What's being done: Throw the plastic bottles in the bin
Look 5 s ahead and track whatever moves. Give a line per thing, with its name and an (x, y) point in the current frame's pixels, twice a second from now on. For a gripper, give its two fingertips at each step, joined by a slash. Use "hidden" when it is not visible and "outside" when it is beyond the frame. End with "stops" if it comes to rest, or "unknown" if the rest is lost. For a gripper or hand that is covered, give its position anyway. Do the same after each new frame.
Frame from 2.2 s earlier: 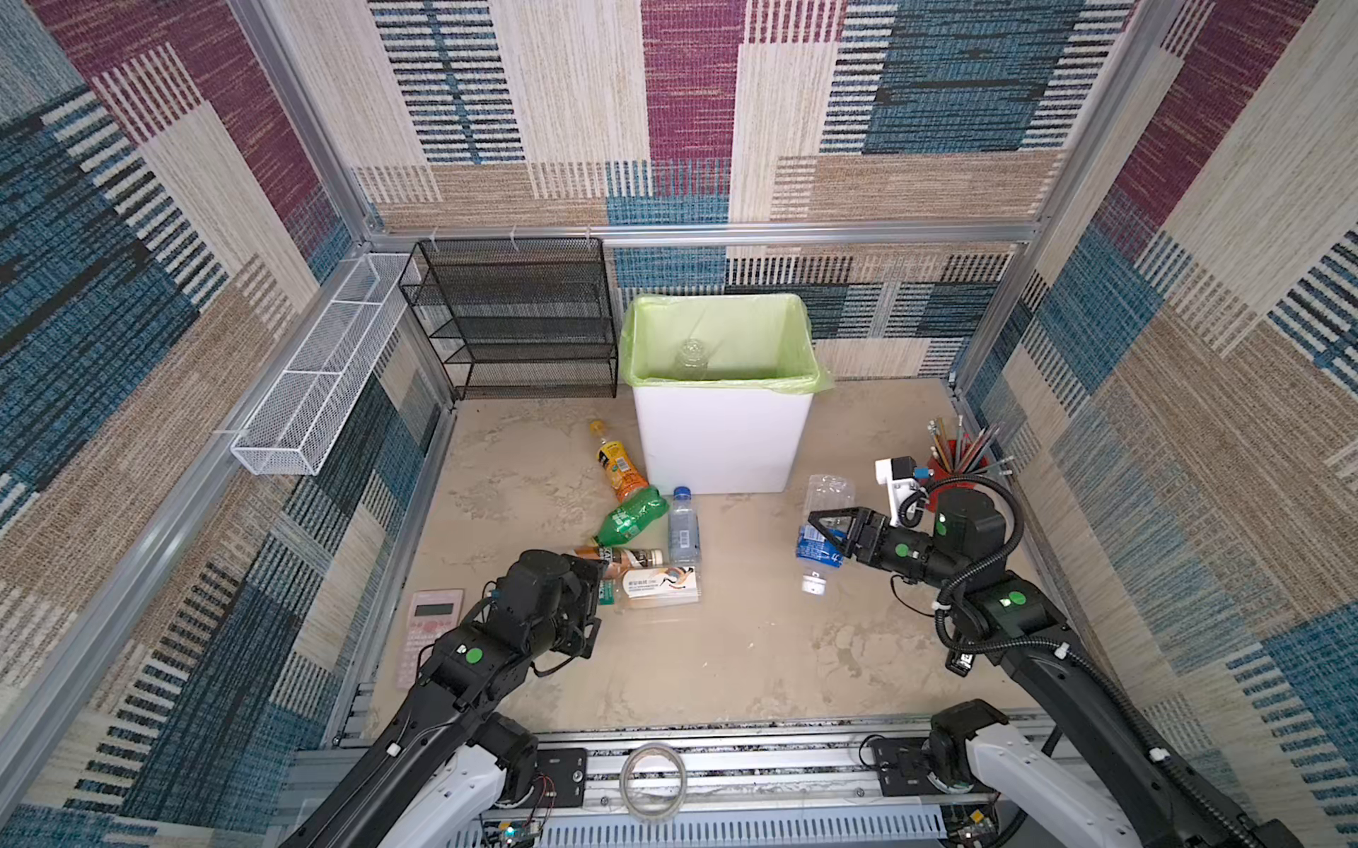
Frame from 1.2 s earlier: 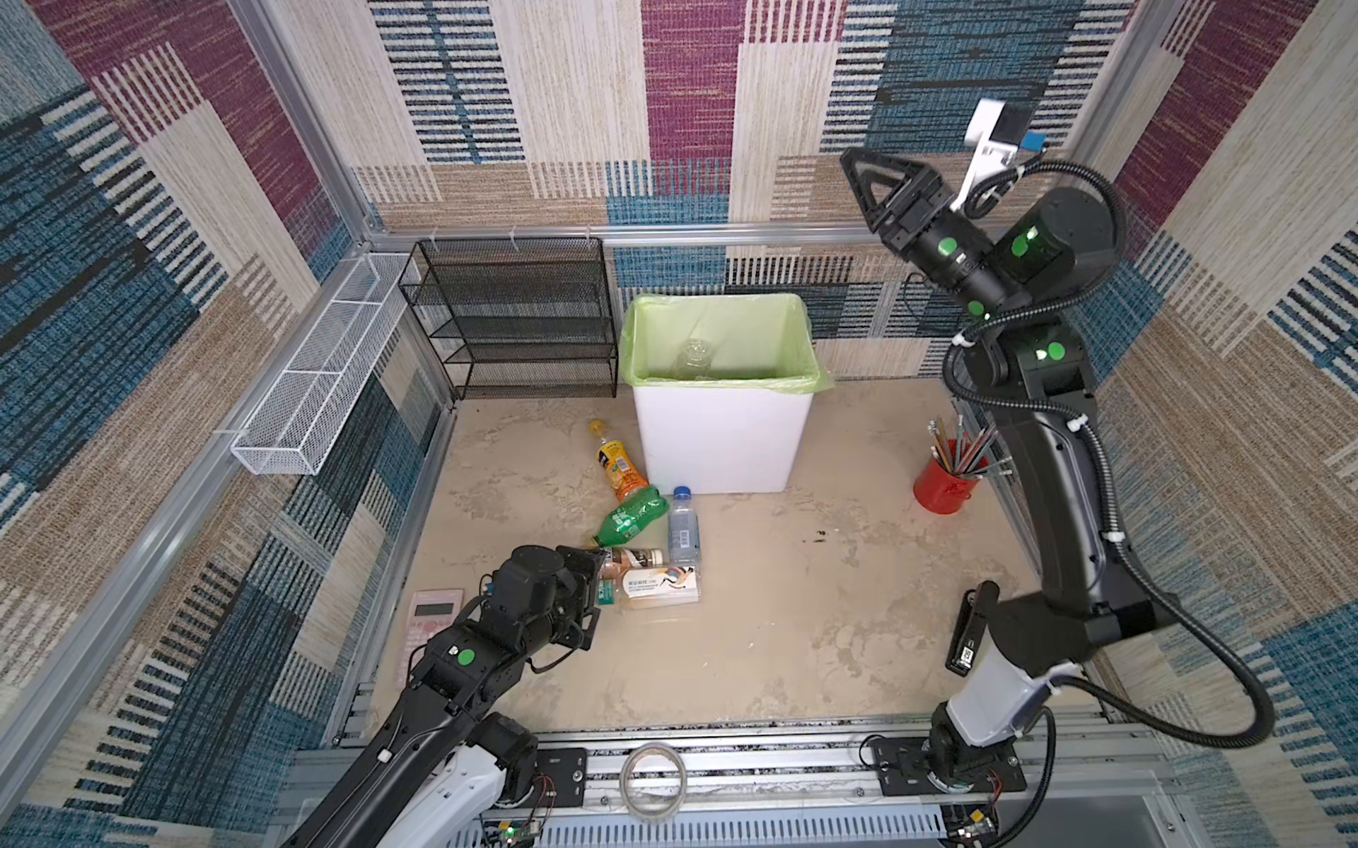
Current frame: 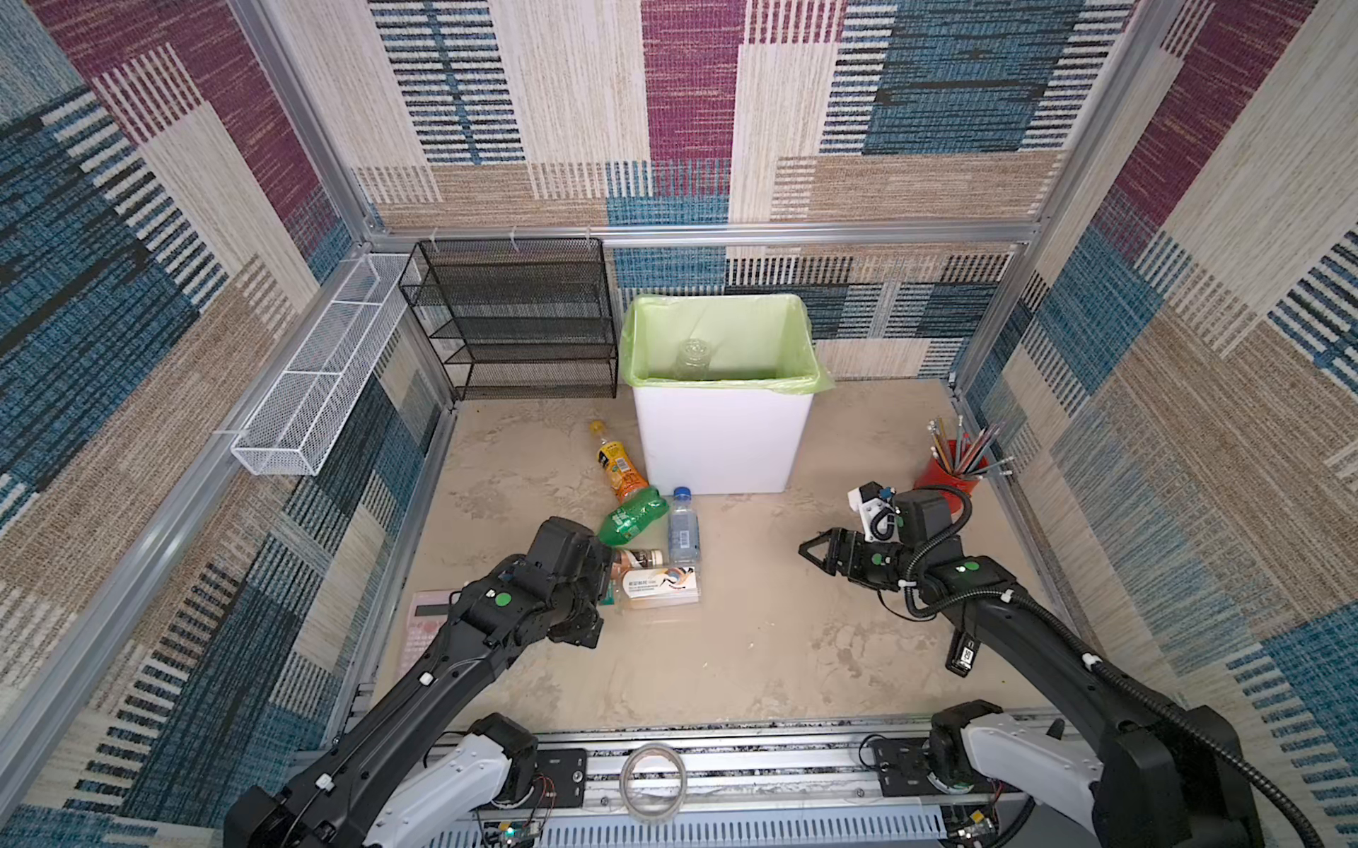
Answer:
square bottle with white and green label: (645, 587) (645, 587) (645, 587) (645, 587) (645, 588) (643, 597) (642, 605) (639, 607) (626, 602) (606, 593) (619, 515)
left gripper: (584, 549)/(613, 555) (607, 551)/(637, 558) (639, 564)/(651, 598) (642, 566)/(652, 602) (644, 565)/(652, 603) (639, 574)/(643, 614) (640, 584)/(640, 622) (633, 586)/(632, 624) (622, 581)/(616, 619) (606, 574)/(594, 612) (625, 493)/(607, 533)

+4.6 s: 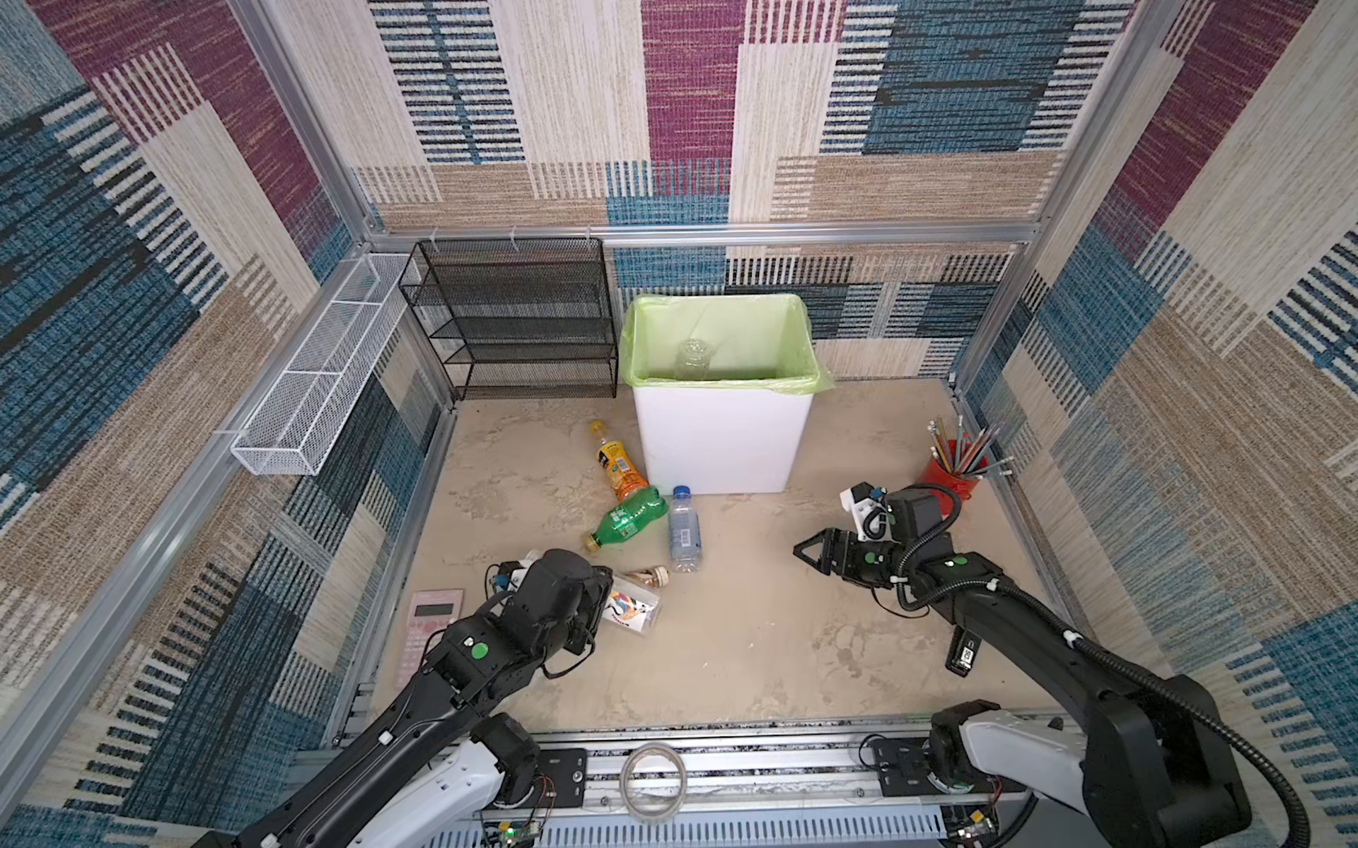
square bottle with white and green label: (603, 591) (623, 496) (651, 333) (693, 254) (748, 408) (773, 612) (776, 649) (777, 640) (774, 657) (779, 652) (800, 581)
left gripper: (603, 572)/(590, 611) (630, 473)/(612, 513) (668, 299)/(653, 354) (681, 172)/(678, 234) (653, 194)/(669, 243) (630, 298)/(647, 333) (585, 379)/(611, 393) (554, 442)/(591, 437) (544, 474)/(591, 470) (544, 489)/(594, 487) (554, 475)/(601, 479)
right gripper: (794, 549)/(804, 553) (796, 547)/(806, 551) (798, 547)/(809, 552) (801, 546)/(812, 553) (799, 538)/(810, 545) (786, 525)/(797, 534) (778, 563)/(794, 569) (763, 612)/(784, 617) (742, 633)/(770, 635) (754, 627)/(789, 625) (783, 549)/(815, 562)

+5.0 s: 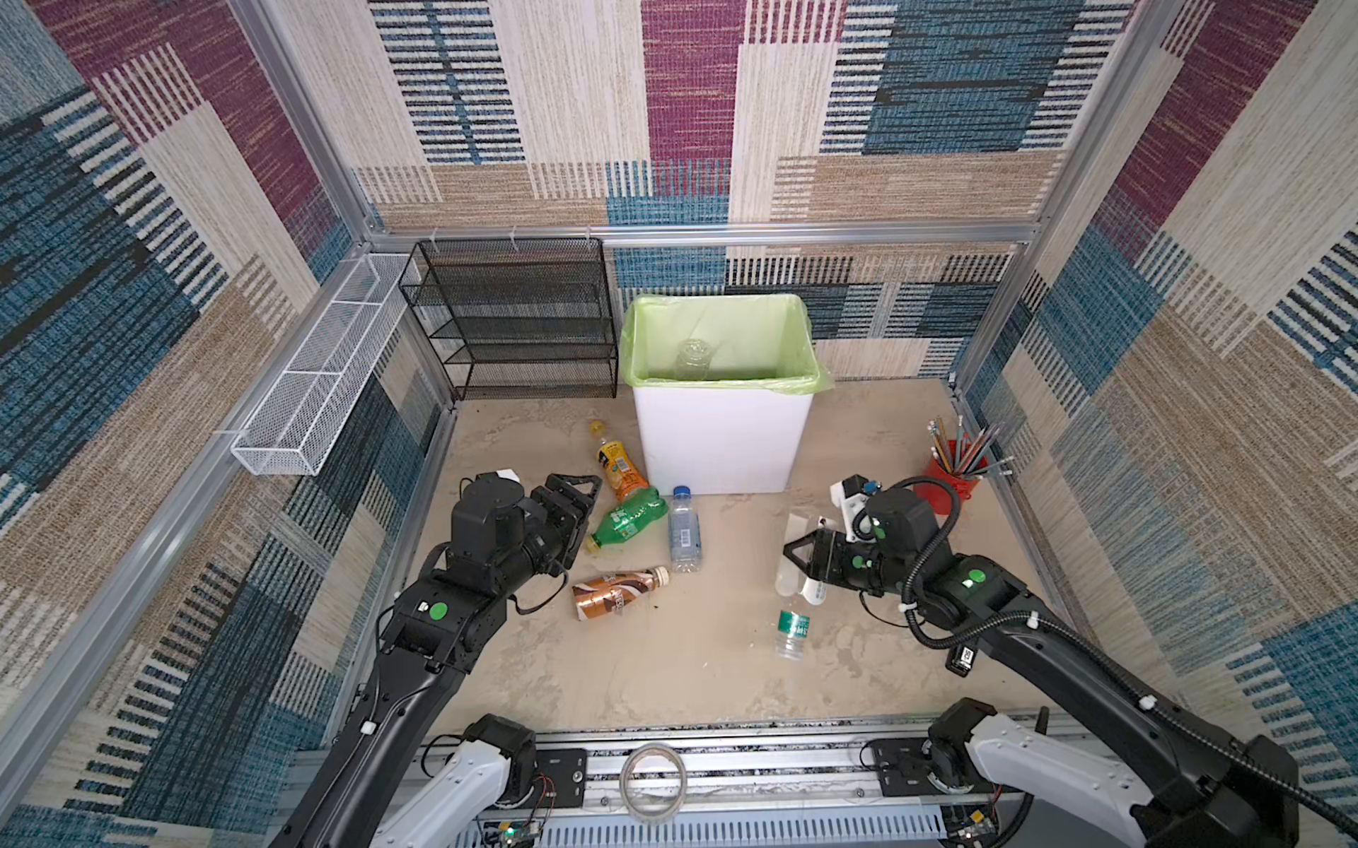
square bottle with white and green label: (800, 581) (825, 481) (757, 309) (705, 360) (694, 367) stops
brown coffee bottle: (615, 591) (615, 591) (615, 591) (615, 591) (615, 591) (616, 591) (617, 590) (618, 590) (621, 595) (624, 594) (616, 548)
left gripper: (554, 475)/(601, 479) (550, 466)/(596, 466) (543, 466)/(590, 465) (542, 490)/(586, 491) (550, 523)/(586, 532) (564, 542)/(591, 561) (580, 556)/(598, 585) (595, 570)/(605, 607) (600, 580)/(611, 614) (597, 579)/(603, 613) (593, 526)/(593, 565)
right gripper: (783, 549)/(815, 562) (815, 449)/(845, 477) (791, 188)/(811, 236) (799, 264)/(808, 313) (801, 484)/(812, 503) (798, 544)/(809, 553) stops

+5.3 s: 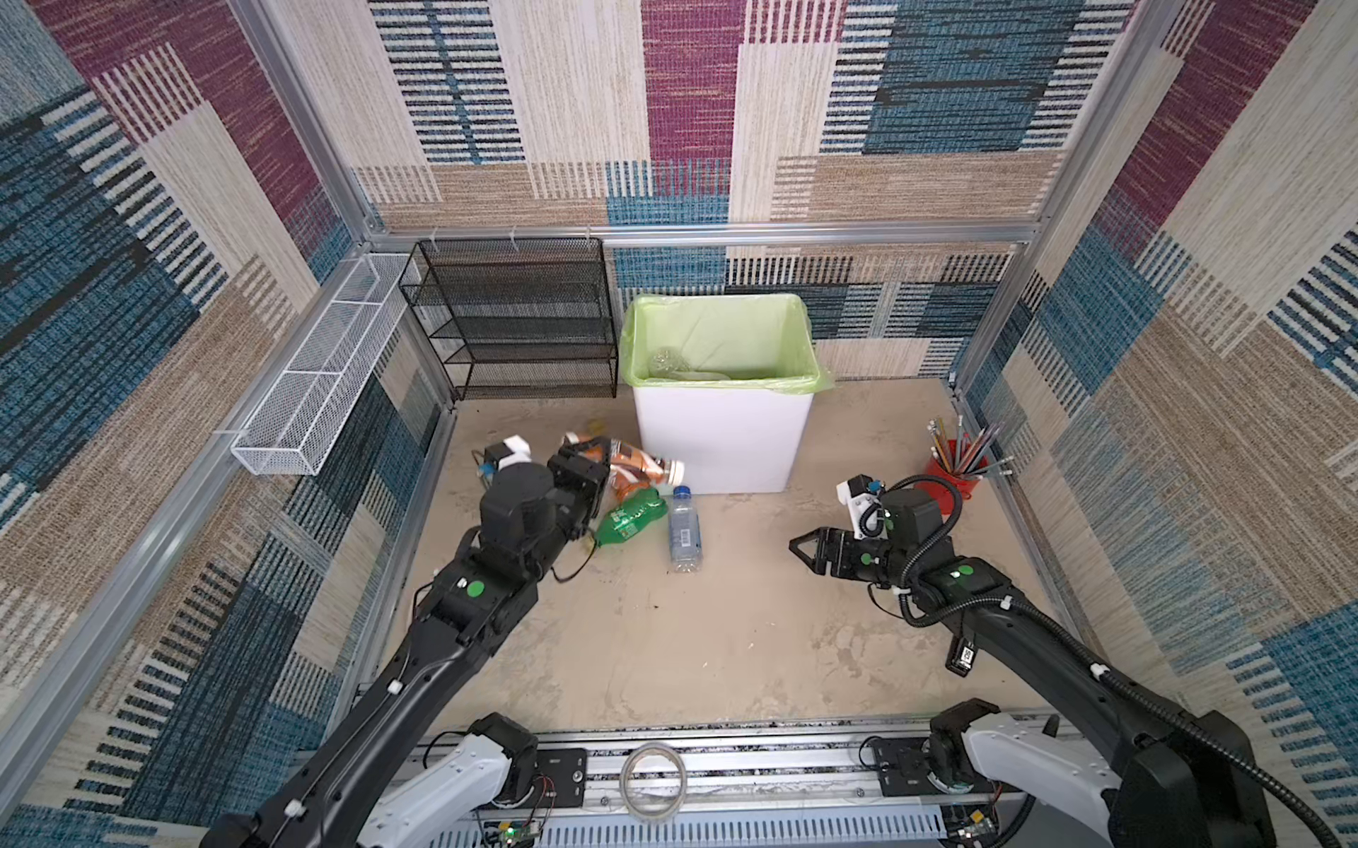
brown coffee bottle: (622, 464) (721, 280) hidden hidden hidden hidden hidden hidden hidden hidden hidden
water bottle with blue cap: (683, 530) (683, 530) (683, 530) (683, 530) (683, 530) (683, 530) (680, 530) (672, 530) (704, 538) (764, 549) (808, 516)
green soda bottle: (630, 517) (630, 517) (630, 517) (630, 517) (630, 517) (630, 517) (630, 518) (620, 524) (621, 526) (628, 536) (638, 549)
left gripper: (605, 439)/(594, 479) (696, 178)/(700, 223) (636, 281)/(653, 286) (564, 487)/(601, 486) (552, 534)/(592, 534) (548, 543)/(588, 543) (552, 545)/(592, 545) (552, 547)/(590, 547) (552, 547)/(591, 547) (556, 545)/(594, 547) (567, 535)/(606, 538)
right gripper: (787, 543)/(798, 549) (798, 538)/(808, 549) (796, 540)/(807, 551) (785, 548)/(797, 555) (728, 544)/(741, 550) (680, 534)/(698, 542) (661, 534)/(691, 538) (655, 535)/(687, 537) (689, 550)/(721, 546) (749, 566)/(781, 564) (787, 527)/(822, 535)

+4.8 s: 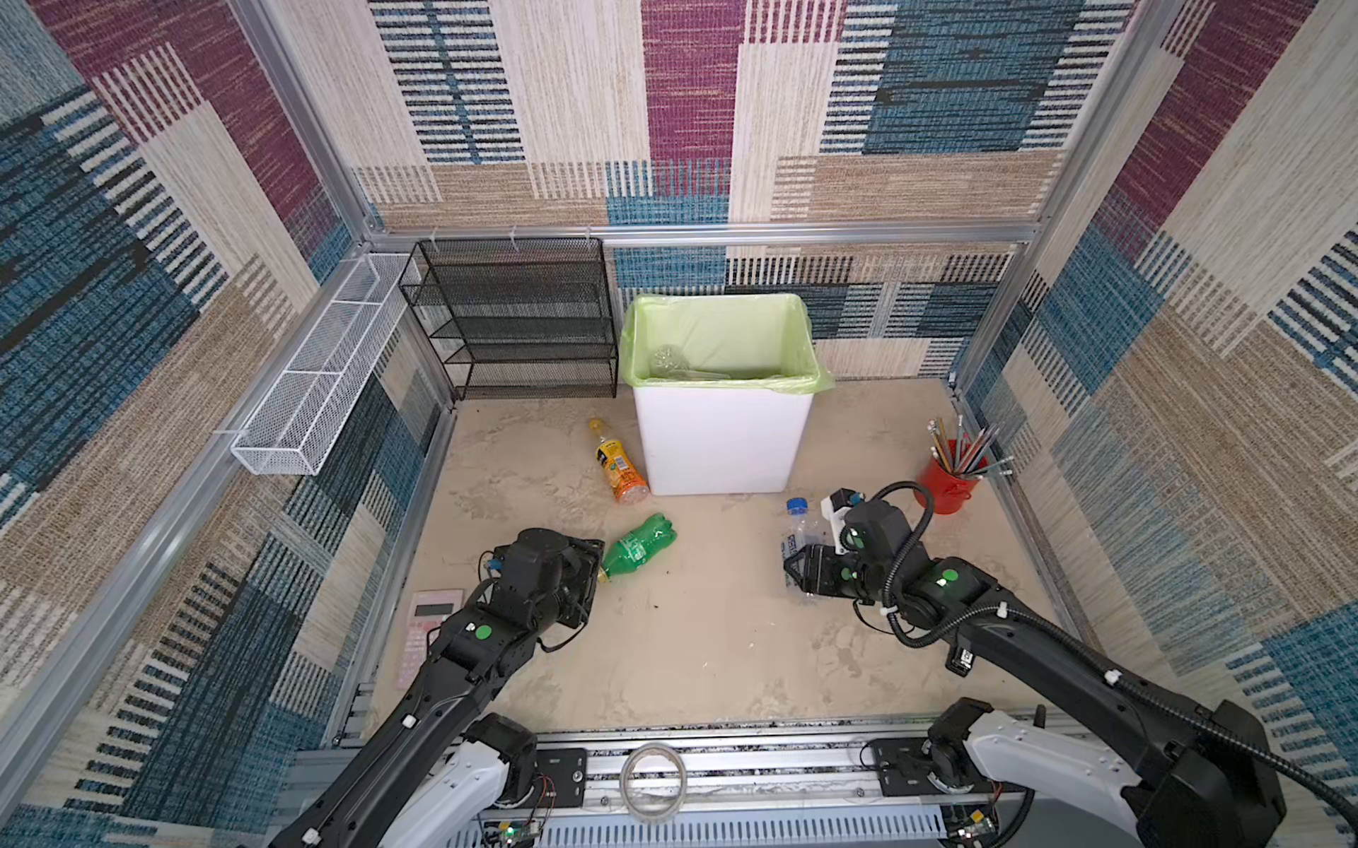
water bottle with blue cap: (802, 551) (816, 463) (756, 391) (737, 367) (753, 367) stops
left gripper: (567, 538)/(605, 541) (567, 531)/(608, 533) (561, 527)/(604, 527) (557, 532)/(598, 533) (567, 534)/(605, 538) (609, 458)/(639, 485) (614, 493)/(641, 520) (620, 523)/(645, 549) (628, 528)/(653, 556) (625, 526)/(649, 557) (617, 530)/(639, 562)
right gripper: (783, 562)/(817, 566) (794, 475)/(829, 489) (811, 259)/(835, 309) (811, 315)/(830, 361) (804, 536)/(819, 553) (796, 551)/(808, 560) stops

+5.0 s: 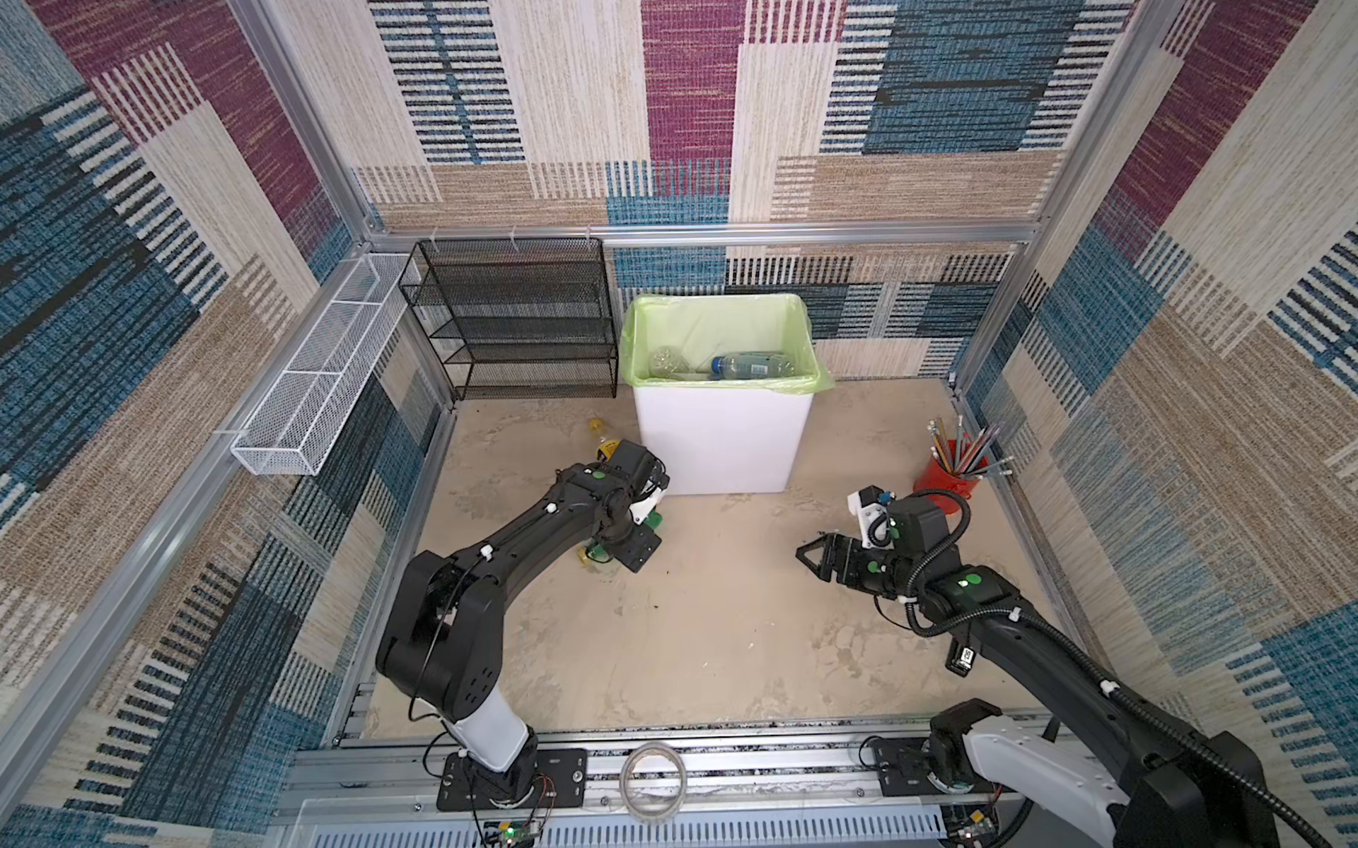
green soda bottle: (624, 534) (627, 545) (630, 555) (628, 515) (656, 303) (698, 346) (726, 369) stops
left gripper: (617, 530)/(639, 562) (616, 538)/(635, 566) (615, 547)/(632, 570) (605, 522)/(637, 532) (634, 329)/(681, 324) (597, 252)/(656, 250) (562, 295)/(611, 291) (553, 432)/(577, 435) (576, 435)/(598, 459) (595, 434)/(606, 465) (612, 438)/(599, 478)

